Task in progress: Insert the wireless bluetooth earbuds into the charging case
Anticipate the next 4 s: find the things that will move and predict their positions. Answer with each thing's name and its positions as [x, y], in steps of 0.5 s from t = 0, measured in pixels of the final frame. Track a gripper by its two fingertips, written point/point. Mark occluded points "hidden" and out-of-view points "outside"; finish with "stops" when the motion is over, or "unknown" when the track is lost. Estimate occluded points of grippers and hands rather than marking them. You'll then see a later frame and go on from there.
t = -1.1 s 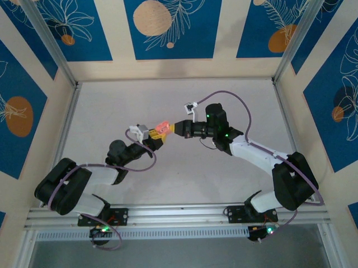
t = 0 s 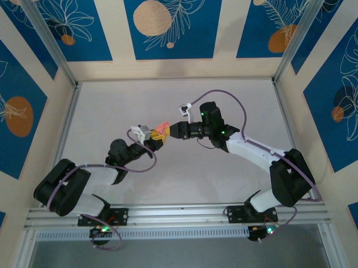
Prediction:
pink charging case: [163, 129] [169, 135] [172, 138] [174, 137] [176, 142] [174, 148] stops
robot's left gripper: [164, 133]/[166, 135] [169, 137]/[170, 140] [173, 140]/[173, 143] [172, 138]/[173, 141] [175, 144]/[177, 144] [168, 152]/[174, 151] [131, 132]/[150, 133] [103, 136]/[123, 136] [101, 126]/[120, 125]
robot's right gripper: [166, 131]/[168, 131] [175, 128]/[179, 126] [173, 134]/[175, 131] [180, 132]/[182, 129] [199, 130]/[204, 133] [200, 132]/[205, 134] [220, 127]/[235, 131] [229, 126]/[246, 128] [224, 124]/[241, 123]

